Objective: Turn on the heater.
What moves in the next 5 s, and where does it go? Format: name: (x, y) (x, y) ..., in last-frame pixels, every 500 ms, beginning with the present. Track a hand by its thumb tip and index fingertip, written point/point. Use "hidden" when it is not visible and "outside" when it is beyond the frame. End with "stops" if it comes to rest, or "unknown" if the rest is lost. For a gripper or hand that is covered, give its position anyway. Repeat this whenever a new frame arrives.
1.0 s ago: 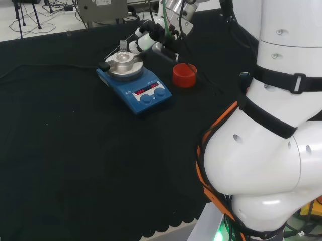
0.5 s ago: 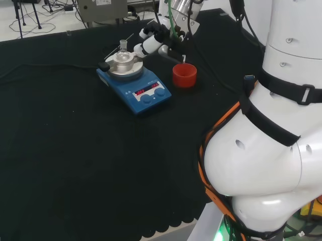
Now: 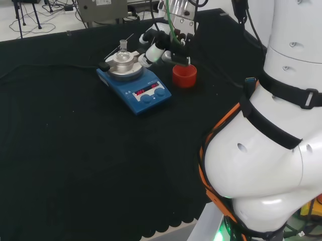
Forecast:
five-fingered robot hand: (142, 41)/(143, 62) (144, 52)/(150, 74) (144, 59)/(156, 79) (145, 69)/(159, 85) (146, 78)/(161, 90) (148, 87)/(163, 95) (148, 93)/(164, 98) (146, 94)/(162, 99) stops

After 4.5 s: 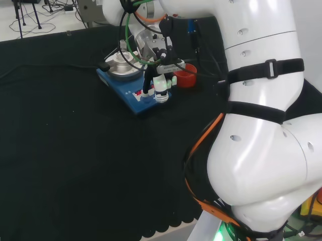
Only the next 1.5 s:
five-fingered robot hand: (145, 96)/(162, 100) (145, 94)/(162, 98) (145, 91)/(162, 96) (144, 89)/(163, 93)

